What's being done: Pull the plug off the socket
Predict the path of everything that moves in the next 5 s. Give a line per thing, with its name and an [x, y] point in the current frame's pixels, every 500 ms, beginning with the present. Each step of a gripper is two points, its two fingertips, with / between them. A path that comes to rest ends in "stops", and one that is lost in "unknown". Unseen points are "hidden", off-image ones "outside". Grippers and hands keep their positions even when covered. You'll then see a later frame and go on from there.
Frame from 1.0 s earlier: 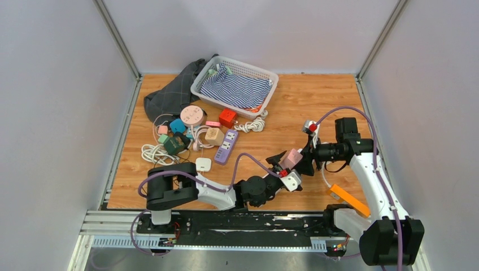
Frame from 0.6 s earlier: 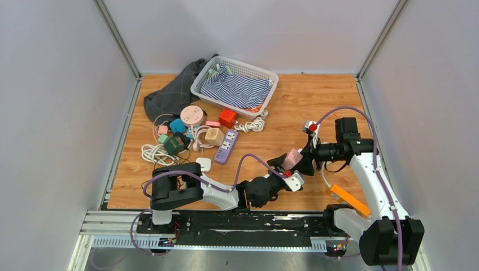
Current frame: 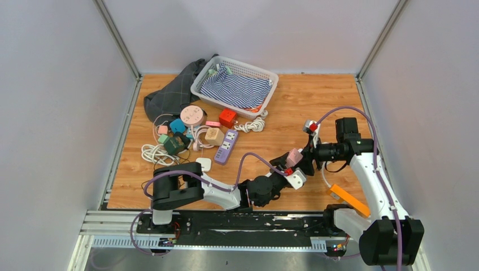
pink cube plug: [294, 158] [294, 159] [293, 164] [285, 169] [255, 147] [226, 140] hidden hidden [189, 150] stops
robot's left gripper: [291, 154]/[301, 167] [292, 156]/[301, 169] [292, 161]/[300, 174] [276, 158]/[285, 170] [254, 141]/[265, 149] [216, 141]/[229, 144] [191, 143]/[205, 140] [189, 148]/[202, 144] [184, 151]/[197, 145] [181, 152]/[193, 144] [181, 153]/[192, 144]
robot's right gripper: [292, 169]/[296, 159] [292, 170]/[296, 158] [291, 171]/[296, 156] [294, 168]/[301, 153] [301, 161]/[313, 147] stops

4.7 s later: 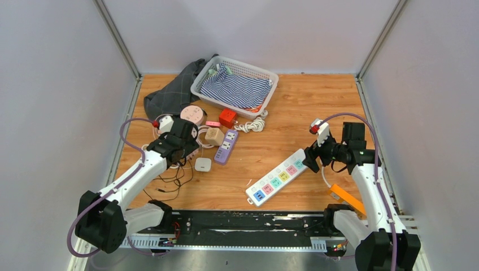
pink cube plug: [189, 151] [192, 154] [191, 160] [190, 162] [190, 162] hidden hidden [190, 162] stops
white square adapter: [203, 164] [203, 164] [209, 169] [212, 172] stops
robot's left gripper: [181, 152]/[193, 144] [179, 153]/[193, 143] [179, 154]/[196, 140] [182, 148]/[199, 136] [209, 147]/[223, 147] [251, 165]/[265, 179] [245, 142]/[263, 158] [216, 130]/[238, 144] [196, 124]/[219, 137] [188, 130]/[211, 140] [189, 131]/[212, 141]
robot's right gripper: [303, 162]/[315, 148] [303, 162]/[315, 148] [303, 162]/[315, 148] [302, 162]/[314, 148] [301, 164]/[312, 148] [300, 165]/[311, 149] [301, 164]/[313, 147] [305, 157]/[319, 138] [306, 148]/[326, 135] [312, 141]/[335, 136] [313, 140]/[336, 135]

